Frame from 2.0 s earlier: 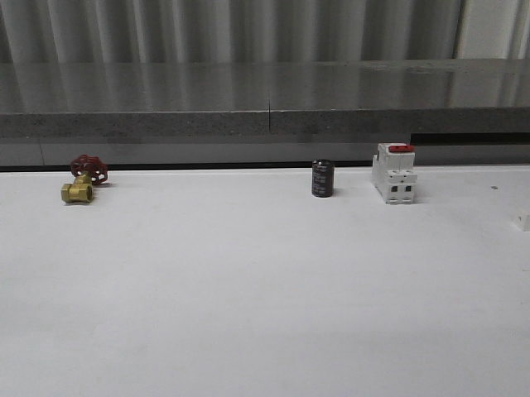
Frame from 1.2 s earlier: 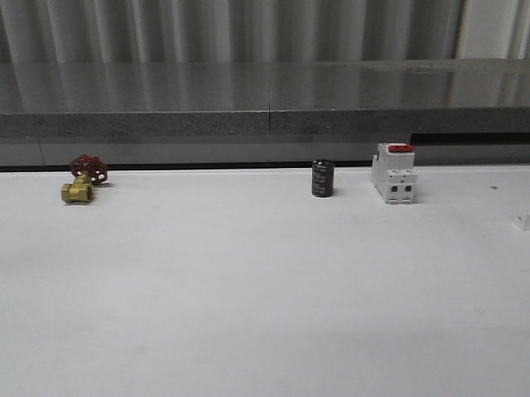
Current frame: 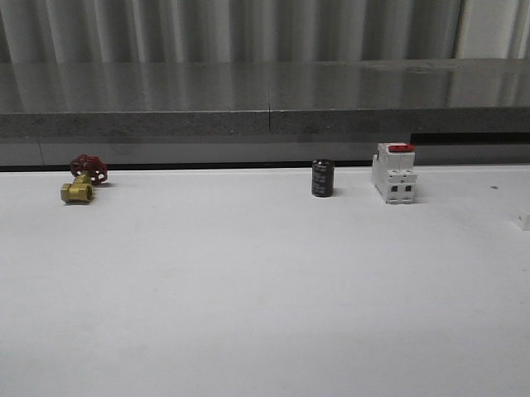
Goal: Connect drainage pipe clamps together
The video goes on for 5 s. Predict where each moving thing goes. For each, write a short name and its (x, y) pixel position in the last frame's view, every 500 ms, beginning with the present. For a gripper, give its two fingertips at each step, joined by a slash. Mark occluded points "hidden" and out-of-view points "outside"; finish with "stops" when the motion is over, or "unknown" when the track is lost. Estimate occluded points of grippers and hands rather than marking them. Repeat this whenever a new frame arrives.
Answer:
white half-ring pipe clamp: hidden hidden hidden hidden hidden (2, 151) (106, 193) (169, 250) (168, 259) (166, 264) (166, 264)
robot's left gripper: outside outside outside outside outside outside (82, 213)/(99, 212) (140, 263)/(156, 264) (140, 277)/(156, 278) (124, 276)/(172, 278) (105, 195)/(162, 197)

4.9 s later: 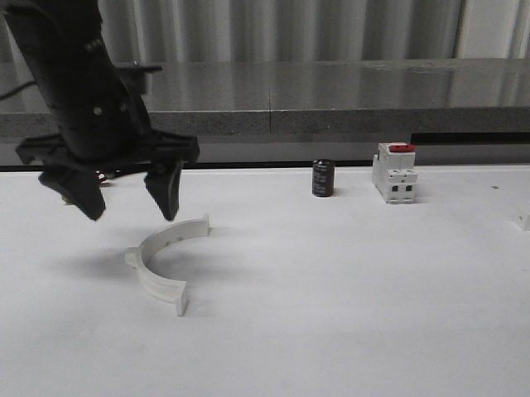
white half-ring pipe clamp: (525, 221) (525, 221) (525, 221) (525, 221) (525, 221) (525, 221) (525, 221) (525, 221) (525, 221) (503, 219) (447, 215)
robot's left gripper: (114, 216)/(170, 220) outside outside outside outside stops

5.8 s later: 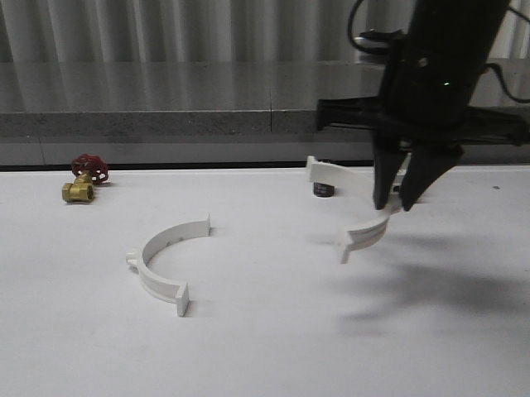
white half-ring pipe clamp: (358, 208) (283, 229) (240, 258) (245, 254) (243, 255) (235, 260) (229, 261) (222, 261) stops
robot's right gripper: (384, 209)/(406, 211) (302, 227)/(322, 228) (258, 254)/(278, 254) (268, 250)/(287, 250) (262, 260)/(281, 261) (256, 258)/(275, 260) (251, 258)/(270, 260) (233, 254)/(274, 259) (251, 161)/(301, 162) (510, 98)/outside outside

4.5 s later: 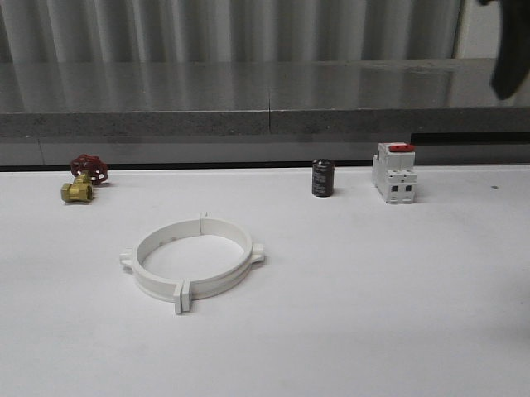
robot's right gripper: (510, 98)/outside outside outside outside outside outside outside stops

